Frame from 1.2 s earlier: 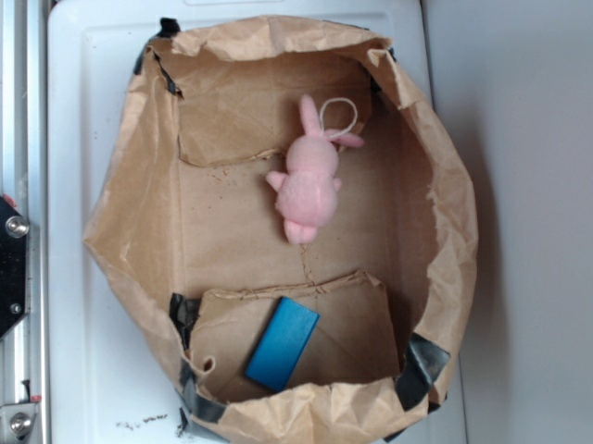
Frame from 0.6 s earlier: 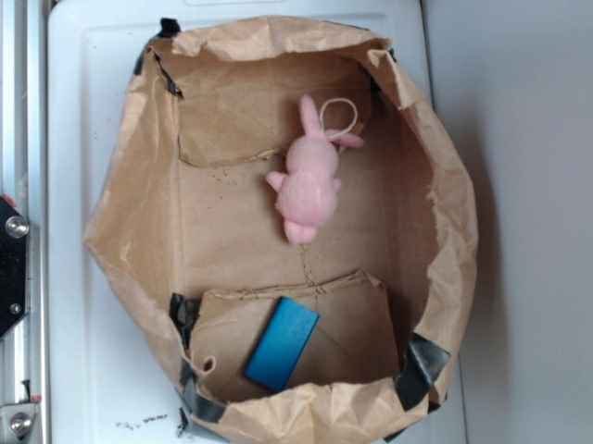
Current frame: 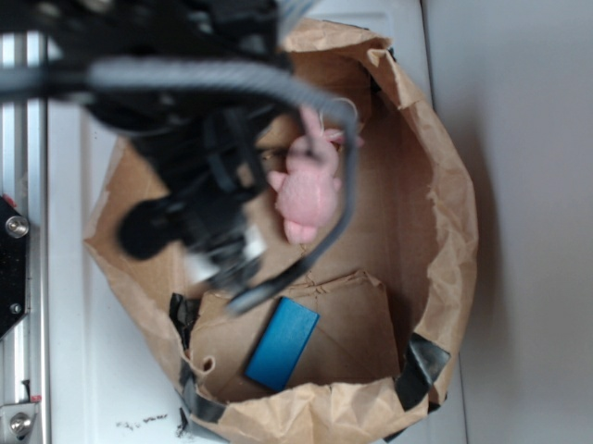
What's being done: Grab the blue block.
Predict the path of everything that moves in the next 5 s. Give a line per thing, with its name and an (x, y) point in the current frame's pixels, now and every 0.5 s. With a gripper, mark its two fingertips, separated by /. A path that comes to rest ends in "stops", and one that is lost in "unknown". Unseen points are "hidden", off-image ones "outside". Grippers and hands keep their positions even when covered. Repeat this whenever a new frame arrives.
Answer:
black robot gripper: (232, 111)/(239, 222) (269, 188)/(283, 295) (262, 202)/(283, 302) (248, 236)/(284, 323) (241, 254)/(286, 331) (230, 291)/(282, 355) (222, 287)/(278, 352) (224, 294)/(283, 354) (229, 305)/(292, 361) (235, 318)/(300, 369) (241, 322)/(304, 373)

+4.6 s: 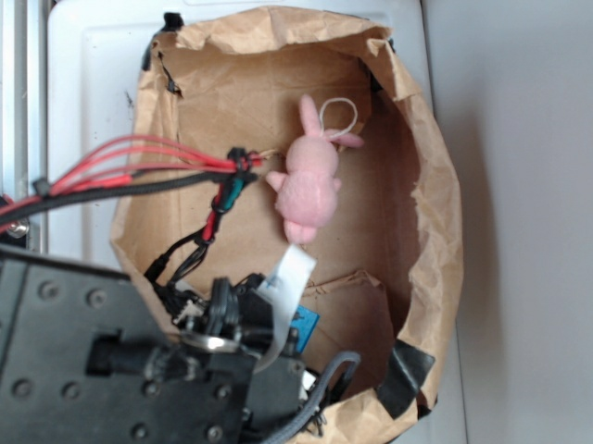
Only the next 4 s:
blue block: (282, 343) hidden (282, 343) (282, 343) (282, 343) (282, 343) hidden (187, 298) hidden
black robot gripper: (236, 319)/(301, 370) (242, 323)/(305, 374) (250, 324)/(315, 370) (254, 327)/(310, 365) (258, 330)/(306, 360) (261, 335)/(301, 358) (258, 342)/(298, 368) (208, 284)/(196, 331) (183, 196)/(170, 250)

